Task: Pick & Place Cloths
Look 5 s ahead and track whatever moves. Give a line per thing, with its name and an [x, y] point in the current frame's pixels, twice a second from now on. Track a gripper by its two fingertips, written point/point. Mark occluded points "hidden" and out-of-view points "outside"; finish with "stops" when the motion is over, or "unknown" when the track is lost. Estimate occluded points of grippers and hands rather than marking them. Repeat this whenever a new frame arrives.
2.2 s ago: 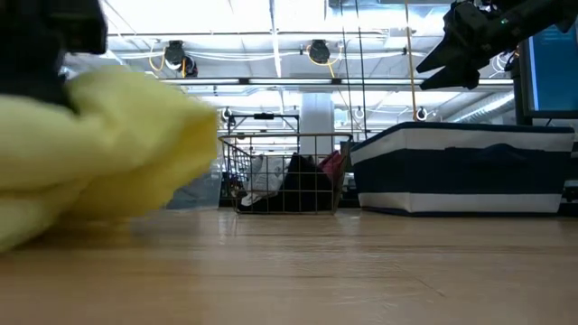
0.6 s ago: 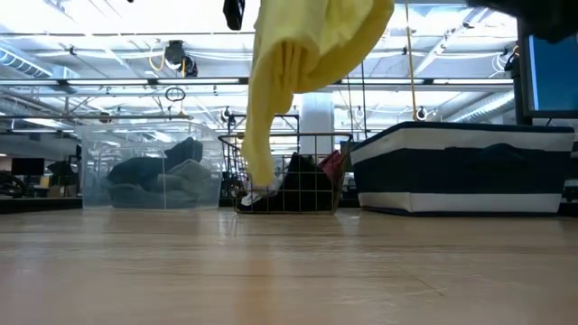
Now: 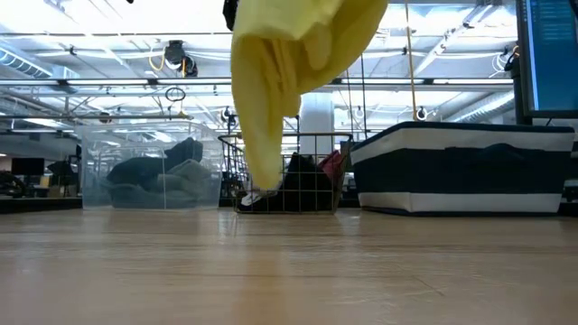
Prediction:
yellow cloth: [298, 54] [296, 60] [312, 59] [333, 48] [369, 35] [412, 26] [420, 42] [424, 43] [429, 39] [433, 32] [436, 22]
robot's left gripper: outside outside outside outside outside [246, 8]/outside outside outside outside outside outside

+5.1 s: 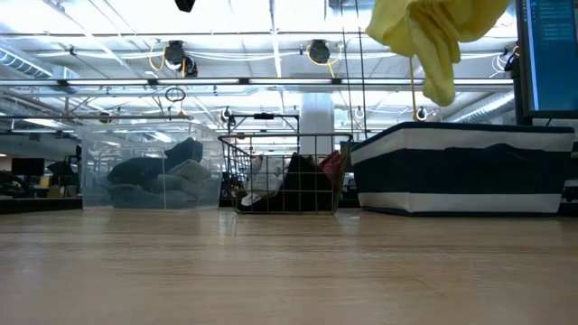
yellow cloth: [436, 20] [453, 36] [459, 63] [458, 99] [467, 139] [472, 148] [475, 150] [479, 152] [488, 152] stops
robot's left gripper: outside outside outside outside outside outside outside outside [239, 11]/outside [220, 34]/outside [165, 39]/[126, 5]
robot's right gripper: outside outside [443, 16]/[444, 14] [435, 70]/[436, 69] [435, 135]/[436, 134] [440, 174]/[441, 173] [441, 172]/[444, 169] [440, 152]/[445, 148] [460, 144]/[464, 144] [452, 104]/[456, 110] [462, 57]/[461, 68]

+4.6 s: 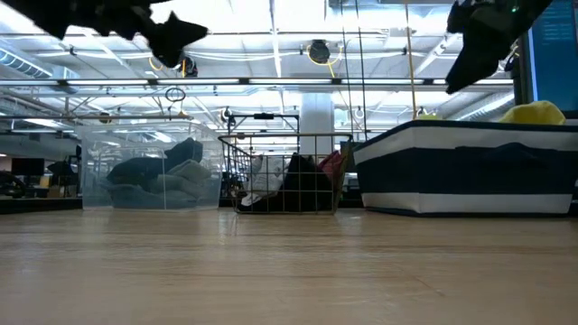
robot's left gripper: [209, 31]/outside [159, 42]/[117, 9] [144, 69]/[104, 44] [154, 94]/[128, 74] [159, 100]/[139, 81] [159, 100]/[138, 81] [160, 100]/[141, 83] [161, 93]/[139, 77] [161, 94]/[141, 80] [163, 103]/[148, 90] [163, 99]/[148, 82]
robot's right gripper: [450, 92]/[452, 102] [467, 47]/[465, 57] [498, 12]/[498, 13] [495, 44]/[495, 44] [473, 45]/[473, 45] [472, 56]/[472, 56] [499, 74]/[499, 74] [518, 71]/[518, 71] [527, 84]/[527, 84] stops

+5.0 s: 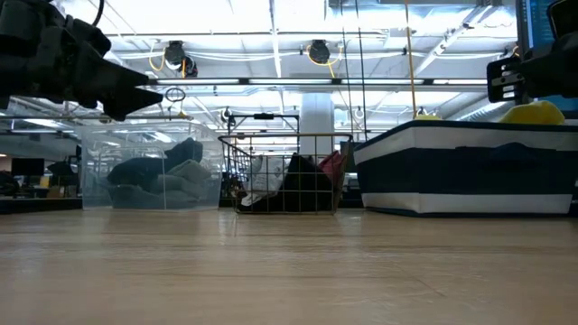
robot's left gripper: [163, 99]/[148, 82] [154, 94]/[137, 80] [150, 96]/[133, 82] stops

